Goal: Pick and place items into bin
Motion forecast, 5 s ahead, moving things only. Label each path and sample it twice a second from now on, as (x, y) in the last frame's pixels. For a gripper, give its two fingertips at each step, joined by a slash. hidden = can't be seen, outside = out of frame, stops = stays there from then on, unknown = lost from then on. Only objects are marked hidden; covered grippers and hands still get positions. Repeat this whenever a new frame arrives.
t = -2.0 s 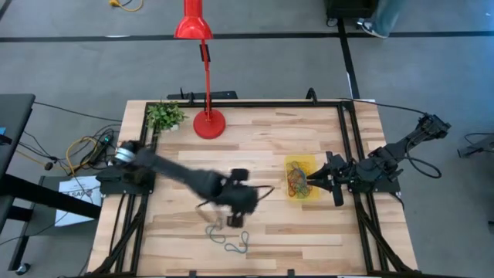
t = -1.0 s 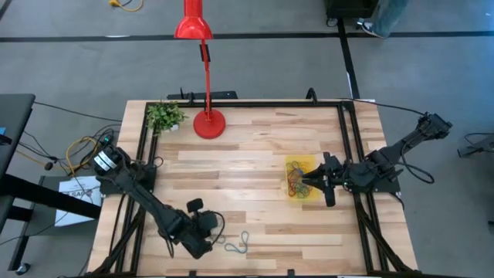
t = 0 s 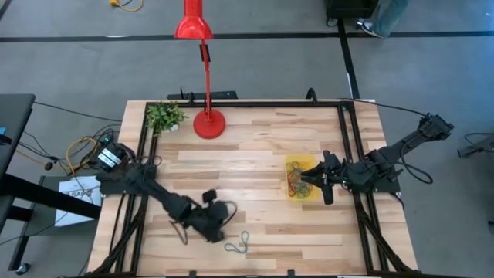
blue rubber band: hidden (280, 177) (296, 160) (306, 165) (302, 168) (298, 169) stops
robot's left gripper: (227, 216)/(227, 216) (277, 176)/(277, 176) (295, 155)/(295, 155) (309, 160)/(309, 160) (307, 161)/(307, 161) (302, 160)/(303, 164) (299, 167)/(298, 172) (253, 179)/(252, 183) (212, 177)/(213, 182) (202, 179)/(203, 182) (201, 185)/(202, 189)
robot's right gripper: (301, 178)/(301, 175) (301, 178)/(301, 174) (304, 178)/(303, 174) (304, 179)/(304, 175) (304, 179)/(304, 175) (304, 179)/(304, 175) (304, 179)/(304, 175) (299, 184)/(299, 180) (271, 195)/(271, 191) (247, 220)/(246, 215) (244, 213)/(243, 208)

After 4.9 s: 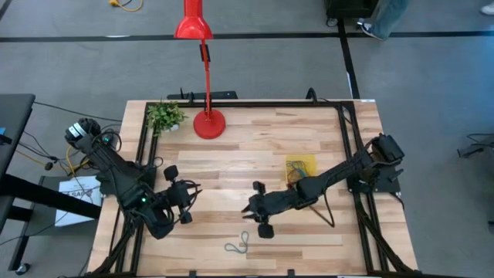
robot's right gripper: (242, 219)/(241, 214) (245, 213)/(246, 209) (250, 233)/(249, 229) (247, 233)/(246, 229) (246, 231)/(245, 227) (245, 235)/(245, 231) (244, 224)/(244, 224) (259, 208)/(259, 208) (278, 178)/(278, 178) (304, 158)/(304, 158) (310, 161)/(310, 160)

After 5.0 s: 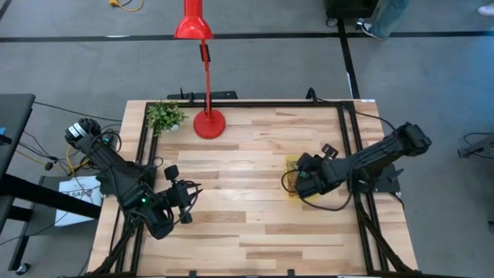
robot's left gripper: (201, 184)/(202, 188) (199, 196)/(199, 200) (199, 173)/(200, 176) (168, 143)/(170, 147) (176, 157)/(177, 159) (173, 155)/(173, 158) (175, 170)/(174, 174) (183, 172)/(182, 175) (188, 177)/(187, 181) (191, 181)/(190, 185) (192, 181)/(190, 185)
robot's right gripper: (310, 161)/(310, 160) (303, 168)/(305, 164) (307, 167)/(309, 163) (318, 168)/(320, 164) (312, 179)/(312, 174) (319, 174)/(318, 169) (317, 168)/(316, 163) (313, 162)/(312, 157) (309, 166)/(309, 161) stops

